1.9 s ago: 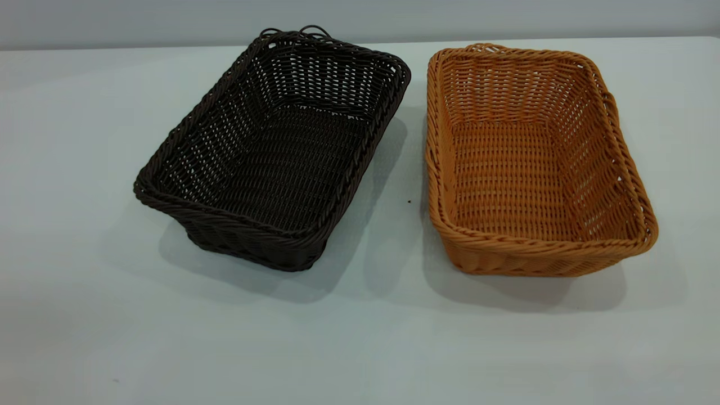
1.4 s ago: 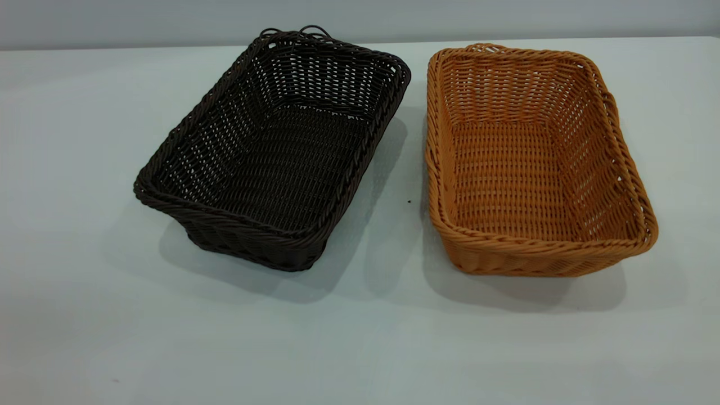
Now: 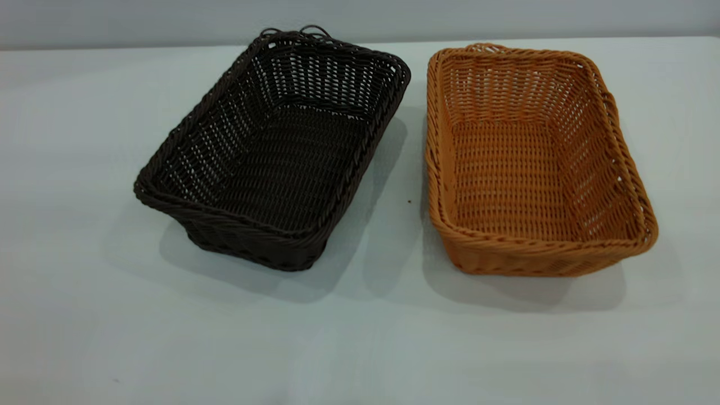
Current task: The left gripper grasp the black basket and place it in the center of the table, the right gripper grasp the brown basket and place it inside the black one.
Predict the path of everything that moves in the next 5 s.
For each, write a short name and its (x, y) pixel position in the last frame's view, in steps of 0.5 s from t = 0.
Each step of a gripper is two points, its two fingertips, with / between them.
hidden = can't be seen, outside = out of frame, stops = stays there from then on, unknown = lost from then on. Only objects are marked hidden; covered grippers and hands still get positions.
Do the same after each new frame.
black wicker basket: (273, 152) (273, 152) (273, 152) (273, 152) (277, 153) (271, 144) (247, 118) (235, 110) (246, 122) (287, 155) (316, 167)
brown wicker basket: (536, 162) (536, 162) (536, 162) (536, 162) (536, 162) (537, 162) (538, 162) (528, 154) (563, 112) (691, 17) (685, 20)
robot's left gripper: outside outside (75, 14)/(118, 22) (185, 78)/(217, 89) (229, 118)/(257, 129) (244, 125)/(249, 127) (209, 56)/(214, 58) (210, 56)/(214, 58) (210, 56)/(214, 59) (303, 94)/(304, 99) (393, 124)/(392, 130)
robot's right gripper: outside outside outside outside (719, 81)/outside (568, 144)/(618, 200) (488, 215)/(521, 277) (487, 246)/(508, 285) (627, 212)/(630, 218) outside outside

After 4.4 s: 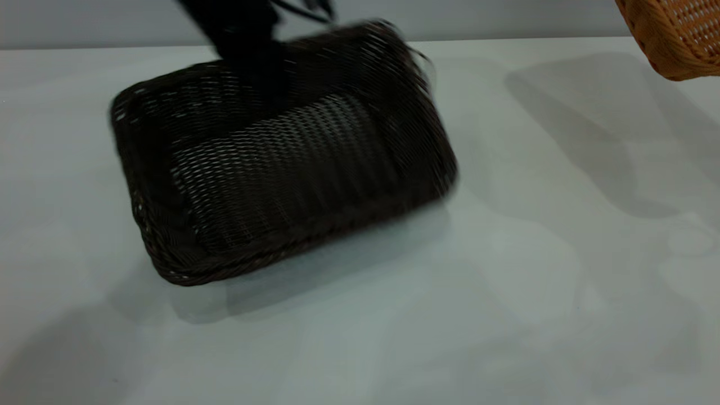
black wicker basket: (283, 153) (312, 166) (341, 179) (364, 189) (364, 189) (363, 190) (356, 194) stops
brown wicker basket: (692, 17) (686, 20) (680, 23) (638, 33) (464, 75) (359, 118) (352, 142) (358, 156) stops
robot's left gripper: (283, 89)/(286, 94) (389, 122)/(388, 128) (397, 113)/(398, 144) (285, 10)/(308, 42) outside outside outside/(113, 5) outside/(112, 4) outside outside outside
robot's right gripper: outside outside outside outside (589, 108)/(593, 113) (504, 157)/(510, 160) (494, 179)/(500, 181) (489, 172)/(518, 186) (479, 45)/(529, 66) outside outside

